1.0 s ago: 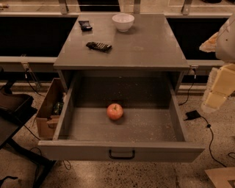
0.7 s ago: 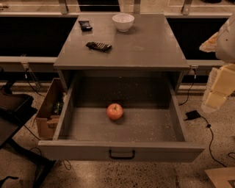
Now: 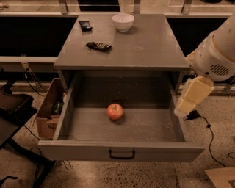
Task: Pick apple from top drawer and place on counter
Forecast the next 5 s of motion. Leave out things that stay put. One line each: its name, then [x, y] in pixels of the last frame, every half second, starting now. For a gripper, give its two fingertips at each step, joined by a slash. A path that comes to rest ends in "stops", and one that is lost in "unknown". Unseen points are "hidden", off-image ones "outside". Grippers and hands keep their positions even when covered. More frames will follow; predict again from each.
red apple: [115, 112] [115, 112] [115, 112] [115, 112] [115, 112] [115, 111] [114, 110] [114, 108] [115, 104] [120, 89] [122, 84]
robot gripper: [180, 113]/[186, 59] [153, 122]/[165, 76] [139, 122]/[153, 81] [130, 119]/[145, 80] [120, 123]/[134, 86] [112, 127]/[124, 93] [110, 124]/[120, 96] [108, 121]/[117, 98] [109, 115]/[117, 96] [114, 98]/[122, 81] [117, 92]/[125, 76]

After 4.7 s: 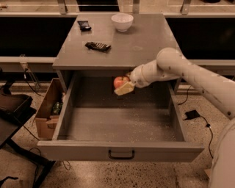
red apple: [122, 84] [123, 84] [123, 83] [125, 78] [135, 59] [144, 42] [143, 41] [142, 44] [142, 48] stops
robot gripper: [116, 92]/[124, 76] [117, 92]/[125, 75] [118, 91]/[126, 75] [119, 88]/[127, 70] [130, 71]/[137, 49] [139, 55]/[146, 32] [138, 52]/[144, 33] [136, 53]/[143, 37] [136, 57]/[143, 41] [136, 58]/[144, 41] [135, 61]/[145, 40]

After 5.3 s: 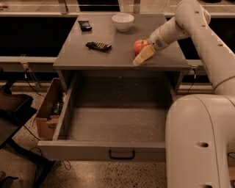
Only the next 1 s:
robot gripper: [135, 63]/[146, 40] [136, 60]/[147, 34] [138, 51]/[150, 16]

